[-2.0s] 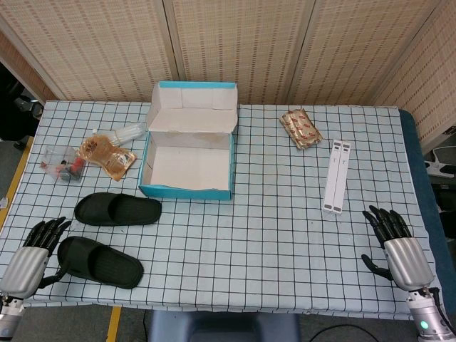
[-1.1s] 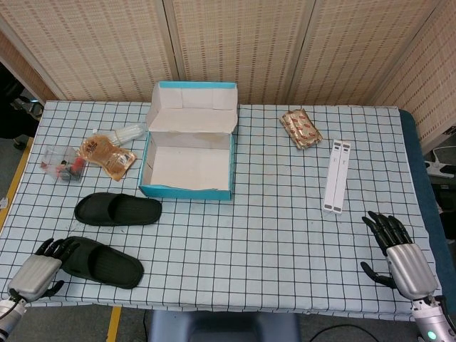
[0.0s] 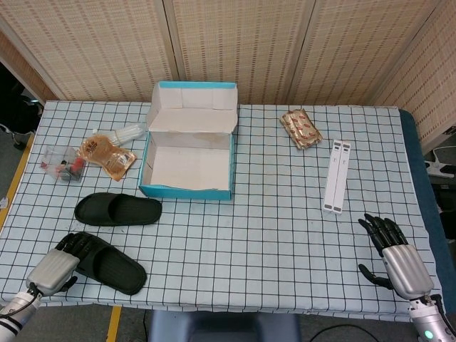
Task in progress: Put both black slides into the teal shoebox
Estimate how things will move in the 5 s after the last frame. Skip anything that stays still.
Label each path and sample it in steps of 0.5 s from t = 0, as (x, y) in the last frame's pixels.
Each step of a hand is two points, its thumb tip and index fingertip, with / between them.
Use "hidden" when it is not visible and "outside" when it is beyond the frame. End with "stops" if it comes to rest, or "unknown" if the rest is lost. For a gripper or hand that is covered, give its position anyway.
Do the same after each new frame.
black slide sandal: (105, 263) (106, 263) (107, 262) (111, 262) (114, 262) (111, 265) (107, 262) (108, 250) (136, 210) (183, 167) (184, 151)
left robot hand: (76, 278)/(93, 244) (78, 275)/(103, 246) (83, 274)/(112, 246) (90, 274)/(116, 249) (92, 275)/(111, 252) (89, 275)/(105, 250) (84, 271)/(100, 244) (81, 261)/(100, 231) (107, 220)/(127, 189) (162, 169)/(176, 145) (167, 154)/(178, 132)
right robot hand: (359, 266)/(358, 220) (358, 267)/(357, 221) (358, 267)/(356, 222) (357, 267)/(354, 222) (356, 268)/(353, 223) (355, 269)/(352, 223) (354, 269)/(352, 224) (354, 269)/(350, 224) (353, 267)/(350, 222) (353, 259)/(351, 214) (327, 238)/(320, 195)

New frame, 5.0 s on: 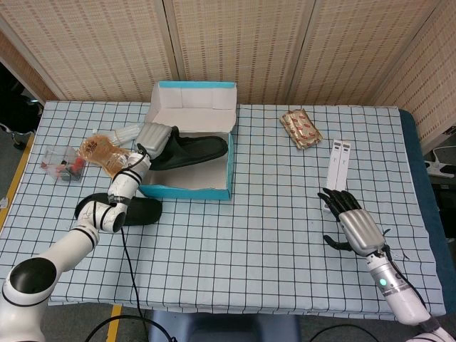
black slide sandal: (184, 150) (188, 155) (190, 151) (190, 156) (191, 159) (190, 162) (191, 167) (191, 163) (191, 156) stops
teal shoebox: (188, 142) (193, 144) (197, 144) (196, 144) stops
left robot hand: (167, 153)/(177, 131) (169, 156)/(182, 135) (167, 154)/(181, 132) (168, 159)/(181, 137) (171, 163)/(186, 141) (170, 165)/(184, 143) (169, 170)/(185, 147) (165, 169)/(182, 143) (160, 165)/(178, 135) (158, 165)/(169, 136) (152, 163)/(160, 137)
right robot hand: (325, 237)/(318, 194) (263, 202)/(249, 160) (236, 181)/(223, 142) (234, 175)/(225, 140) (227, 172)/(222, 132) (217, 171)/(214, 139) (218, 174)/(214, 151) (220, 173)/(214, 149) stops

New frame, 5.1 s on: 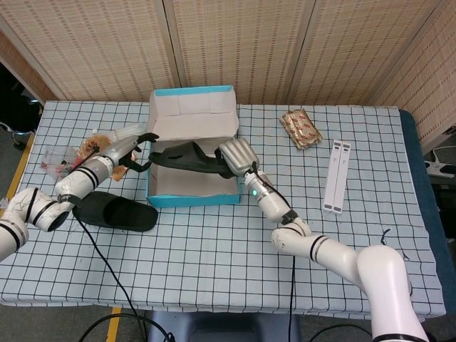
black slide sandal: (192, 158) (195, 160) (193, 158) (197, 157) (199, 155) (200, 158) (201, 162) (200, 165) stops
left robot hand: (150, 162)/(159, 137) (156, 170)/(165, 145) (157, 178)/(166, 156) (157, 183)/(165, 165) (155, 182)/(162, 165) (152, 183)/(159, 165) (150, 184)/(159, 165) (149, 185)/(158, 164) (135, 194)/(148, 169) (110, 209)/(123, 180) (88, 227)/(98, 191)
right robot hand: (223, 175)/(216, 151) (222, 174)/(213, 151) (220, 171)/(213, 148) (224, 170)/(216, 147) (226, 168)/(218, 142) (228, 163)/(218, 127) (235, 161)/(224, 124) (250, 160)/(236, 119) (278, 195)/(265, 150) (307, 235)/(298, 187) (320, 254)/(317, 204)

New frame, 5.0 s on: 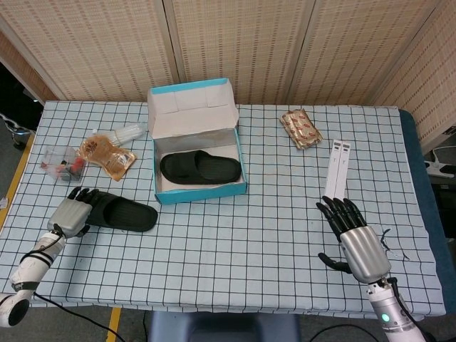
black slide sandal: (115, 212) (116, 212) (117, 212) (123, 211) (123, 208) (120, 198) (151, 181) (193, 176) (202, 176) (199, 177) (199, 184)
left robot hand: (88, 227)/(98, 191) (98, 229)/(114, 197) (103, 227)/(118, 195) (111, 224)/(124, 195) (110, 223)/(124, 197) (107, 216)/(119, 184) (138, 199)/(150, 165) (171, 189)/(189, 160) (179, 185)/(200, 163) (178, 183)/(198, 165) (178, 187)/(197, 173)
right robot hand: (320, 254)/(317, 204) (318, 256)/(314, 205) (318, 255)/(315, 204) (319, 255)/(316, 205) (318, 256)/(315, 206) (319, 256)/(315, 207) (323, 256)/(319, 206) stops

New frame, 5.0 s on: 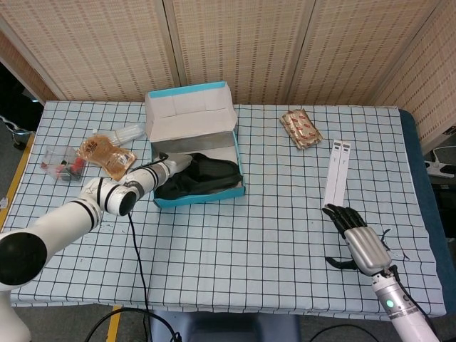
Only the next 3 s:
black slide sandal: (199, 170) (190, 168) stops
black slide sandal: (199, 184) (190, 187) (189, 189) (191, 189) stops
teal shoebox: (194, 145) (184, 145) stops
left robot hand: (178, 187)/(197, 173) (171, 190)/(189, 177) (171, 191)/(189, 178) (173, 191)/(192, 171) (169, 189)/(191, 154) (110, 209)/(118, 167) (37, 239)/(26, 202)
right robot hand: (326, 258)/(322, 209) (324, 261)/(319, 211) (323, 262)/(317, 212) (323, 262)/(317, 213) (326, 261)/(321, 212) (339, 259)/(337, 210) (351, 258)/(355, 210)

